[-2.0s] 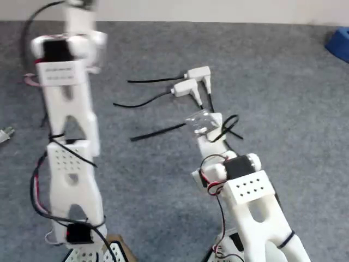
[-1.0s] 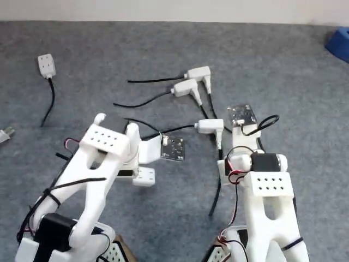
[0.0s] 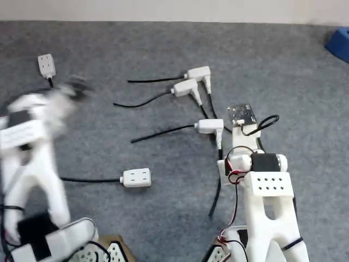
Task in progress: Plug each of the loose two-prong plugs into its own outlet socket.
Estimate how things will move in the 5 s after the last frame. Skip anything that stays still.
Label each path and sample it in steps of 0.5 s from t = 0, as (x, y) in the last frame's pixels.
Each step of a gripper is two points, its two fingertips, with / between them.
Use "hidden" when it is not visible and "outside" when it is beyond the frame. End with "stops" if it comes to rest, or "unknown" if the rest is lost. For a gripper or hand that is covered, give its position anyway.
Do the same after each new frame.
white two-prong plug with black cord: hidden hidden (3, 136) (4, 137) (5, 140) hidden hidden (174, 170) (183, 176) (183, 183) (183, 183)
left gripper: (46, 141)/(34, 130) (25, 144)/(17, 130) (3, 147)/(0, 131) (3, 144)/(1, 133) (5, 141)/(6, 135) (17, 132)/(14, 126) (99, 137)/(96, 131) (172, 161)/(171, 154) (202, 180)/(201, 171) (177, 142)/(167, 126) (86, 116)/(61, 114)
right gripper: (233, 162)/(242, 161) (231, 162)/(240, 161) (229, 162)/(238, 161) (229, 162)/(238, 161) (229, 162)/(238, 161) (229, 162)/(238, 161) (232, 164)/(240, 163) (245, 167)/(254, 166) (251, 169)/(260, 169) (251, 169)/(260, 169) (214, 165)/(225, 162)

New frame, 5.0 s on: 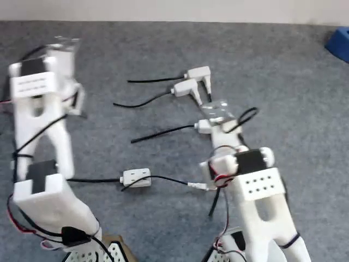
left gripper: (86, 116)/(61, 114) (45, 121)/(17, 122) (43, 119)/(16, 122) (34, 120)/(9, 123) (18, 124)/(0, 130) (12, 129)/(0, 135) (9, 131)/(0, 137) (5, 134)/(0, 140) (2, 136)/(0, 142) outside outside
right gripper: (214, 165)/(225, 162) (197, 171)/(212, 174) (197, 184)/(203, 174) (198, 192)/(200, 174) (199, 190)/(201, 173) (197, 190)/(199, 174) (195, 192)/(198, 176) (196, 192)/(198, 177) (196, 192)/(199, 178) (197, 192)/(199, 181) (194, 189)/(197, 183)

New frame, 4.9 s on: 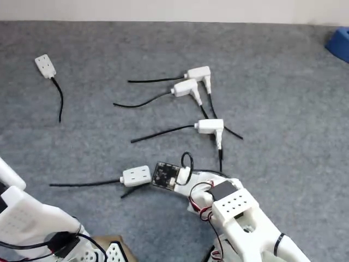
white two-prong plug with black cord: (183, 185) (172, 174) (200, 109) (218, 105) (208, 114) (198, 124) (189, 133) stops
left gripper: outside (5, 145)/(0, 148) (41, 142)/(11, 141) (130, 146)/(104, 134) (147, 151)/(120, 136) (164, 156)/(136, 139) (182, 161)/(153, 142) (160, 156)/(126, 145) (138, 150)/(100, 147) (140, 163)/(101, 159) (140, 163)/(102, 159)
right gripper: (196, 190)/(198, 183) (185, 186)/(189, 180) (200, 129)/(208, 128) (210, 120)/(218, 122) (206, 122)/(216, 123) (202, 124)/(214, 125) (197, 126)/(213, 127) (195, 133)/(210, 132) (192, 141)/(208, 138) (185, 142)/(201, 139) (181, 136)/(195, 133)

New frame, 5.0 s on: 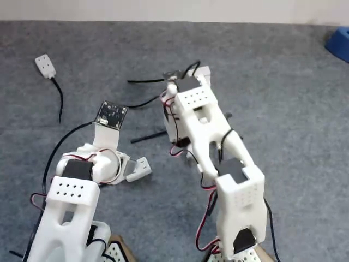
white two-prong plug with black cord: (189, 133) (189, 133) (189, 133) (188, 133) (187, 134) (187, 134) (187, 134) (177, 116) (170, 114) (170, 108) (172, 101)
left gripper: (140, 163)/(102, 159) (140, 163)/(102, 159) (141, 163)/(103, 159) (142, 163)/(104, 159) (142, 163)/(104, 159) (142, 163)/(104, 159) (142, 163)/(104, 159) (163, 166)/(121, 150) (166, 157)/(124, 134) (150, 138)/(111, 121) (141, 124)/(104, 111)
right gripper: (181, 136)/(195, 133) (183, 135)/(197, 132) (184, 135)/(196, 132) (184, 135)/(194, 132) (184, 135)/(192, 132) (184, 135)/(190, 133) (184, 135)/(190, 133) (174, 117)/(180, 115) (168, 114)/(174, 112) (167, 108)/(173, 108) (169, 102)/(175, 102)

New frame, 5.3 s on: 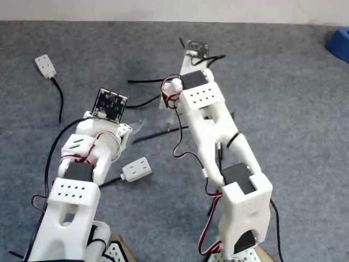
white two-prong plug with black cord: (175, 100) (165, 99) (169, 100) (171, 101) (171, 101) (172, 101) (178, 140) (185, 176) stops
left gripper: (145, 120)/(106, 106) (152, 117)/(111, 105) (160, 125)/(121, 102) (167, 131)/(130, 100) (167, 128)/(130, 98) (168, 126)/(131, 96) (153, 127)/(111, 101) (138, 126)/(92, 107) (130, 124)/(82, 111) stops
right gripper: (172, 100)/(178, 102) (162, 100)/(168, 100) (165, 101)/(171, 101) (168, 102)/(174, 102) (168, 102)/(174, 102) (168, 102)/(174, 101) (179, 103)/(185, 101) (181, 118)/(189, 115) (173, 153)/(184, 147) (173, 166)/(183, 159) (177, 169)/(182, 164)

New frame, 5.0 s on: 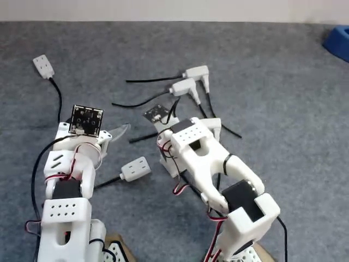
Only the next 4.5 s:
white two-prong plug with black cord: (185, 176) (177, 154) (177, 150) (175, 149) (176, 158) (177, 160) (176, 162) (159, 149) (146, 138) (145, 134)
left gripper: (130, 124)/(82, 111) (126, 125)/(77, 113) (142, 130)/(92, 114) (161, 138)/(113, 117) (165, 140)/(116, 117) (164, 139)/(114, 116) (142, 128)/(90, 112) (101, 146)/(53, 140) (76, 177)/(35, 174) (69, 187)/(28, 184)
right gripper: (177, 169)/(182, 164) (170, 149)/(176, 144) (170, 146)/(176, 141) (169, 145)/(175, 141) (170, 155)/(177, 151) (170, 158)/(178, 153) (167, 159)/(175, 153) (148, 152)/(152, 145) (136, 147)/(136, 140) (137, 144)/(135, 137)

